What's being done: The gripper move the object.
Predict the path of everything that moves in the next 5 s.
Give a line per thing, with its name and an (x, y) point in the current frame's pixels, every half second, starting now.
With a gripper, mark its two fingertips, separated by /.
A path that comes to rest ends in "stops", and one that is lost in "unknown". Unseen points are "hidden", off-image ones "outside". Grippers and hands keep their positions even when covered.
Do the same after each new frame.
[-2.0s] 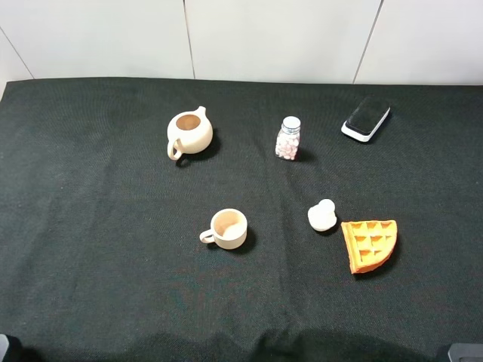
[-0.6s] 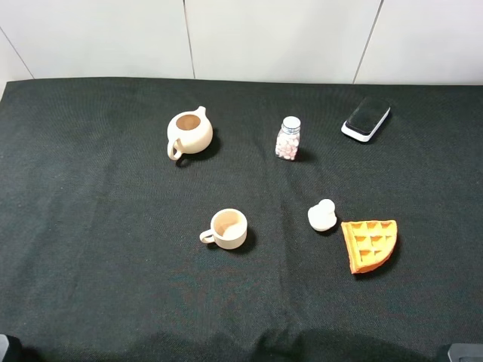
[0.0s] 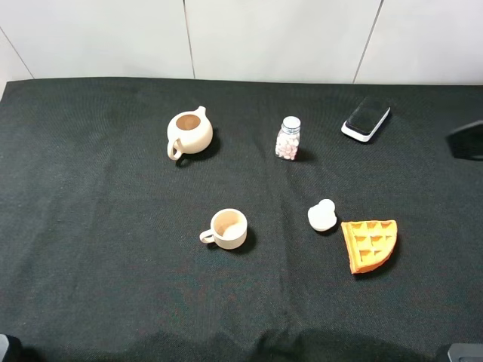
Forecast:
black robot gripper: outside (440, 172)/(458, 130) (343, 195)/(355, 149) (285, 229)/(294, 183) (257, 245)/(265, 201) (248, 250)/(255, 206) (239, 254)/(245, 211) (235, 252)/(241, 215) (232, 247)/(239, 219) (233, 247)/(240, 220) (236, 248)/(243, 220)

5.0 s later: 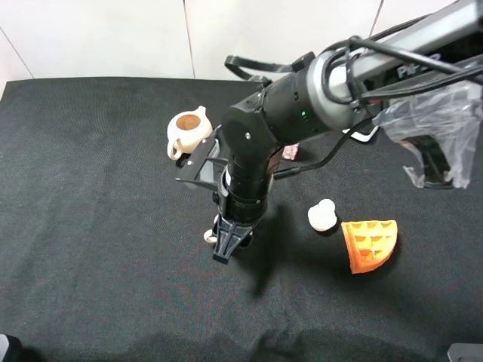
small beige cup with handle: (230, 230) (232, 214) (243, 187) (260, 141) (295, 109) (337, 97) (383, 86) (421, 82) (435, 93) (424, 105) (415, 123)
black robot gripper: (236, 249)/(243, 221) (237, 235)/(247, 205) (242, 210)/(261, 181) (253, 163)/(280, 137) (285, 130)/(317, 108) (324, 115)/(356, 101) (366, 100)/(399, 97) (401, 95)/(436, 95) (415, 104)/(449, 107) (406, 115)/(438, 118) (398, 133)/(429, 134)

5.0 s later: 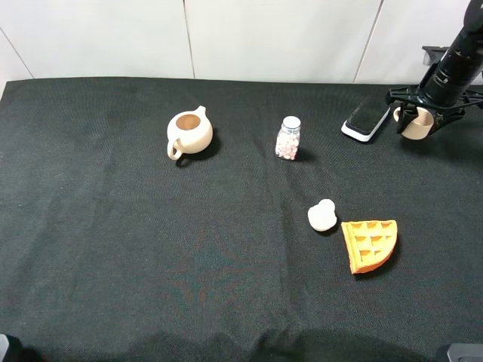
small beige cup with handle: (415, 123) (415, 129) (414, 134) stops
black robot gripper: (398, 133)/(429, 134) (399, 139)/(429, 140) (397, 143)/(430, 143) (394, 140)/(440, 141) (398, 133)/(451, 132) (413, 115)/(462, 115) (431, 94)/(473, 96) (448, 75)/(481, 78) outside outside outside

